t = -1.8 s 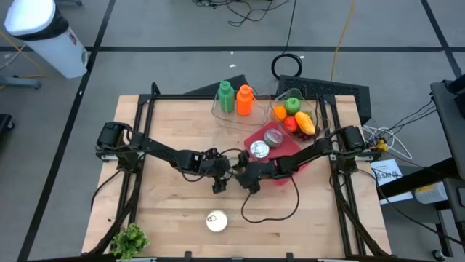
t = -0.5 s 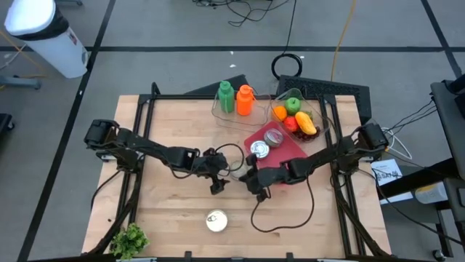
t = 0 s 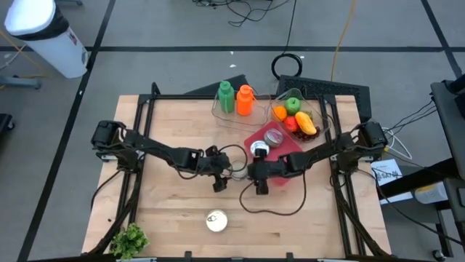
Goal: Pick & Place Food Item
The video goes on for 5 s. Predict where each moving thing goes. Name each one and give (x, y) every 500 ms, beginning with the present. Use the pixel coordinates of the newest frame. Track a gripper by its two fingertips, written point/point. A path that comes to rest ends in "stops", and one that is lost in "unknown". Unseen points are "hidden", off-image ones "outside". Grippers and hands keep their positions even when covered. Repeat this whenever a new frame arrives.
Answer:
can with dull gold lid: (239, 170) (240, 169) (242, 168) (249, 168) (256, 168) (268, 165) (283, 159) stops
robot's left gripper: (227, 161)/(231, 177) (230, 165)/(233, 181) (234, 166)/(236, 181) (235, 164)/(237, 180) (231, 155)/(235, 171) (231, 156)/(235, 172) (233, 156)/(237, 172) (233, 156)/(237, 172) (233, 157)/(237, 173) (233, 157)/(237, 173) (253, 159)/(256, 176)
robot's right gripper: (246, 177)/(246, 169) (245, 180)/(246, 162) (241, 179)/(241, 161) (242, 180)/(242, 164) (245, 182)/(244, 165) (273, 169)/(277, 152) (281, 168)/(286, 153) (281, 168)/(286, 152) (280, 174)/(283, 157) (279, 166)/(284, 150) (278, 169)/(282, 152)

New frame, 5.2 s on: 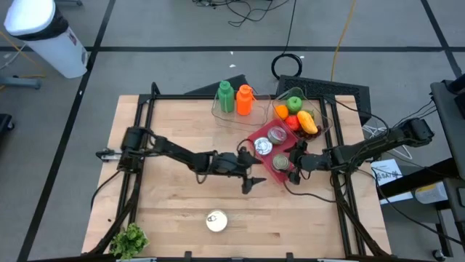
blue pull-tab can: (217, 221) (217, 221) (217, 219) (233, 188) (237, 181) (237, 181) (237, 181) (237, 179) (238, 177) (243, 177) (243, 178)
robot's left gripper: (262, 163)/(265, 179) (241, 181)/(239, 199) (221, 201)/(220, 219) (233, 173)/(235, 190) (232, 167)/(235, 185) (220, 179)/(224, 196) (224, 176)/(228, 192) (226, 170)/(231, 185) (227, 169)/(232, 185) stops
robot's right gripper: (278, 168)/(282, 151) (279, 173)/(282, 156) (275, 175)/(276, 157) (274, 175)/(274, 156) (275, 182)/(274, 163) (259, 193)/(258, 173) (245, 199)/(240, 181) (241, 190)/(240, 182) (241, 186)/(241, 186) stops

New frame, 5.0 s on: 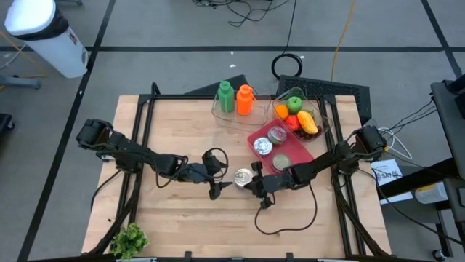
blue pull-tab can: (243, 178) (247, 199) (248, 203) (246, 190) (246, 187) (246, 187) (245, 187) (246, 189) (256, 208) (262, 220) (262, 220)
robot's left gripper: (229, 166)/(233, 183) (229, 166)/(233, 183) (229, 166)/(233, 183) (229, 166)/(233, 183) (229, 171)/(232, 187) (231, 175)/(234, 191) (231, 174)/(234, 189) (231, 174)/(234, 189) (232, 174)/(235, 189) (233, 175)/(236, 191) (246, 189)/(247, 207)
robot's right gripper: (243, 187)/(243, 187) (242, 200)/(242, 200) (248, 206)/(248, 206) (245, 193)/(245, 193) (244, 198)/(244, 198) (254, 216)/(244, 203) (250, 199)/(247, 192) (251, 194)/(251, 194) (264, 220)/(264, 220) (251, 207)/(251, 207) (256, 199)/(254, 194)

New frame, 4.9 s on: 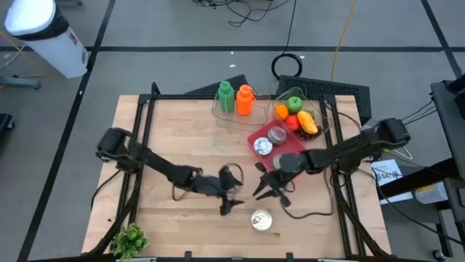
blue pull-tab can: (262, 220) (262, 220) (259, 210) (256, 200) (254, 191) (253, 191) (252, 192) (255, 190) (267, 173) (279, 156) (282, 156)
robot's left gripper: (242, 184)/(244, 201) (260, 198)/(257, 216) (237, 181)/(239, 197) (238, 182)/(240, 198) (235, 179)/(237, 196) (245, 180)/(244, 197) (246, 184)/(241, 201) (246, 176)/(245, 192) stops
robot's right gripper: (254, 200)/(252, 197) (266, 196)/(260, 187) (266, 194)/(261, 186) (266, 194)/(262, 184) (257, 196)/(251, 182) (255, 194)/(246, 181) (256, 195)/(247, 183) (255, 196)/(249, 189) (266, 175)/(263, 167) (284, 156)/(282, 149) (285, 166)/(282, 153)

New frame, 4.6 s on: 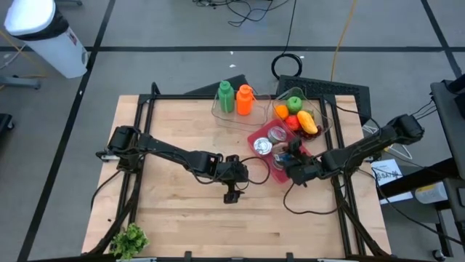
blue pull-tab can: (282, 153) (283, 156) (283, 160) (284, 163) (283, 170) stops
robot's left gripper: (244, 175)/(244, 192) (244, 174)/(244, 192) (244, 174)/(244, 192) (235, 165)/(234, 183) (219, 165)/(213, 184) (197, 156)/(192, 175) (183, 147)/(180, 165) (186, 148)/(184, 165) stops
robot's right gripper: (284, 156)/(283, 148) (285, 169)/(281, 154) (285, 168)/(281, 153) (285, 169)/(284, 151) (301, 156)/(302, 137) (300, 158)/(301, 140) (297, 165)/(296, 147) stops

